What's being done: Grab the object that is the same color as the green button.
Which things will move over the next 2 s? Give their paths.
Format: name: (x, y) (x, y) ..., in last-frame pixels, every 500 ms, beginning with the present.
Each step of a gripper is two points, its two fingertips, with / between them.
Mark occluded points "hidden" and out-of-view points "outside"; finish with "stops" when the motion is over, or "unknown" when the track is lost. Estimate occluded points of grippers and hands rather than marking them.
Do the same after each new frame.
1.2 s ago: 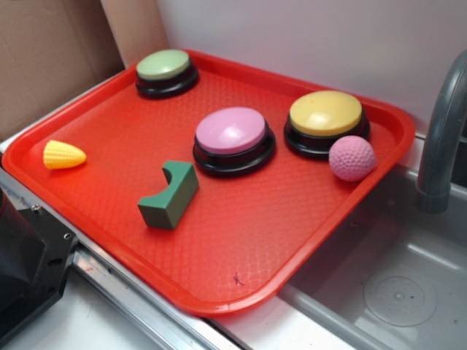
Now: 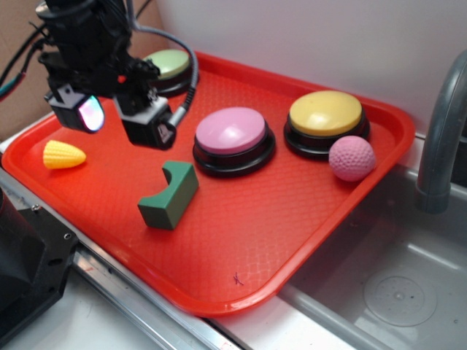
green arch block: (169, 195) (169, 195) (169, 195) (158, 181) (106, 109)
black robot gripper: (83, 128)/(148, 144) (108, 152)/(166, 171) (132, 175)/(183, 197) (141, 180)/(186, 204) (87, 109)/(129, 132)

